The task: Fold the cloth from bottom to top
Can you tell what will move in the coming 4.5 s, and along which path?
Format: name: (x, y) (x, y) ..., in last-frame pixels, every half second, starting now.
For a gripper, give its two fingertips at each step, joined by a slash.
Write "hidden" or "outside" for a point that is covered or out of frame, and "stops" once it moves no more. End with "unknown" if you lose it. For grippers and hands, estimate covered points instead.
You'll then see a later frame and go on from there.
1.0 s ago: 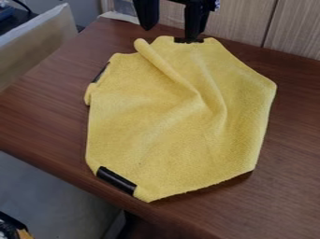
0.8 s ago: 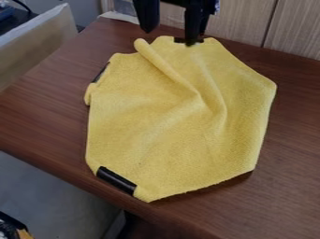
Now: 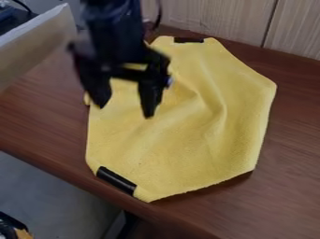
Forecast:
yellow cloth: (177, 117) (177, 117) (177, 117) (176, 118) (179, 112) (185, 96) (189, 90) (191, 87) stops
black robot gripper: (101, 108)/(149, 118) (83, 159)/(128, 168) (88, 171)/(130, 183) (98, 181)/(117, 185) (111, 164)/(116, 163) (126, 106)/(131, 104) (154, 82)/(160, 81) (178, 70)/(189, 69) (171, 74)/(200, 75) (159, 56)/(200, 59)

